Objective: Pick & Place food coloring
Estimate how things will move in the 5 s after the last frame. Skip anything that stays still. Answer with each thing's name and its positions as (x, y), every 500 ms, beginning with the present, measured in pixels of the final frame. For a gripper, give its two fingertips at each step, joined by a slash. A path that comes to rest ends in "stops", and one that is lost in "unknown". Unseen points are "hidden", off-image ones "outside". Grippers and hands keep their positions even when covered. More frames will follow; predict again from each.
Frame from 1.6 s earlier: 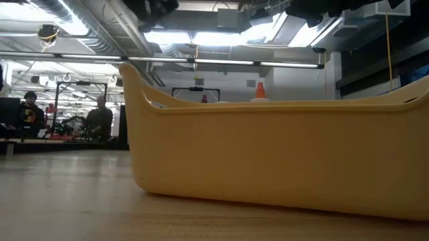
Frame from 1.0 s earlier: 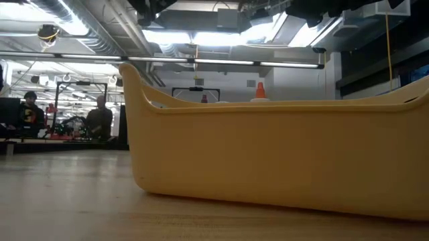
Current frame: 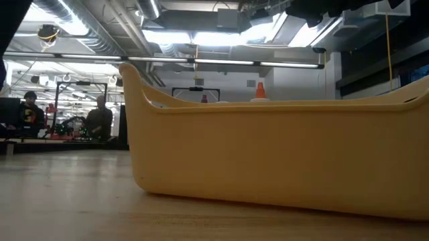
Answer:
white food coloring bottle: hidden hidden hidden (284, 66) (287, 96) hidden hidden hidden hidden hidden hidden
robot's left gripper: outside outside (281, 13)/(277, 3) (295, 75)/(291, 68) (299, 103)/(297, 98) (301, 140)/(300, 138) (296, 147)/(294, 147) (292, 155)/(290, 156) (287, 164)/(285, 165) stops

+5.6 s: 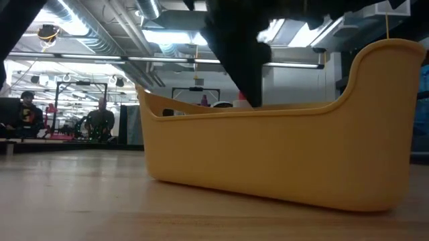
robot's left gripper: (259, 105)/(254, 100) (215, 17)/(213, 8) outside outside (151, 47)/(147, 44) (153, 84)/(148, 80) (158, 108)/(153, 105) (163, 133)/(157, 133) (163, 135)/(157, 136) (153, 149)/(147, 151) (161, 148)/(155, 150)

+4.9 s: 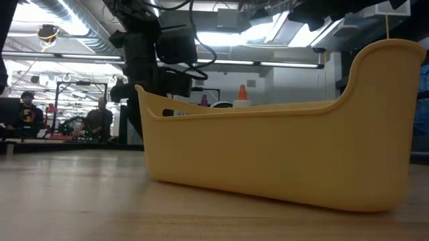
red food coloring bottle: hidden hidden hidden (147, 56) (128, 15) (123, 12) hidden hidden hidden hidden (263, 24)
robot's left gripper: (161, 148)/(156, 149) (159, 148)/(156, 149) (153, 144)/(152, 144) (152, 44)/(150, 40) (128, 13)/(126, 8) (127, 8)/(124, 2) outside outside outside outside (267, 22)/(268, 14)

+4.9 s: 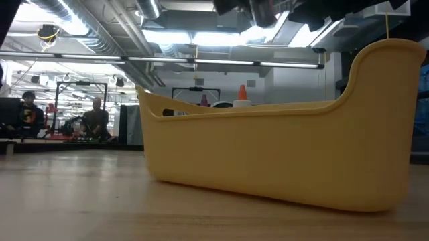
red food coloring bottle: (262, 11) (265, 76) (267, 110) hidden hidden hidden hidden hidden hidden hidden hidden
robot's left gripper: (264, 8)/outside (267, 74)/(268, 70) (273, 108)/(274, 106) (280, 141)/(281, 141) (293, 144)/(294, 144) (292, 144)/(293, 144) (280, 142)/(279, 141) (262, 93)/(257, 86) (221, 27)/(215, 17) (170, 27)/(166, 21) (143, 40)/(139, 37)

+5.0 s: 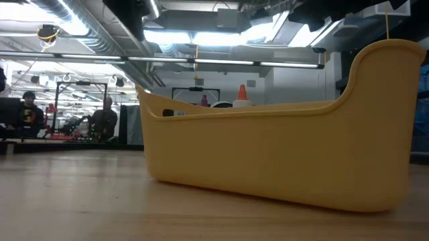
robot's left gripper: (143, 40)/(139, 37) (140, 70)/(136, 68) (151, 93)/(149, 91) (156, 124)/(153, 124) (155, 130)/(152, 132) (148, 145)/(144, 147) (155, 147)/(152, 149) (154, 147)/(152, 149) (154, 148)/(153, 148) (161, 118)/(160, 117) (156, 90)/(156, 88)

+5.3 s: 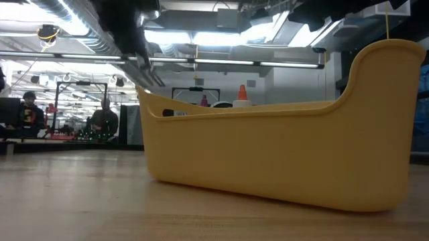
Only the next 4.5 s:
white-labelled dark food coloring bottle: (142, 59) hidden hidden hidden hidden (255, 69) (253, 84) hidden hidden hidden
robot's left gripper: (148, 60)/(147, 57) outside outside outside outside (259, 79)/(259, 74) (272, 103)/(273, 100) (275, 137)/(276, 137) (292, 146)/(294, 146) (288, 157)/(289, 158)

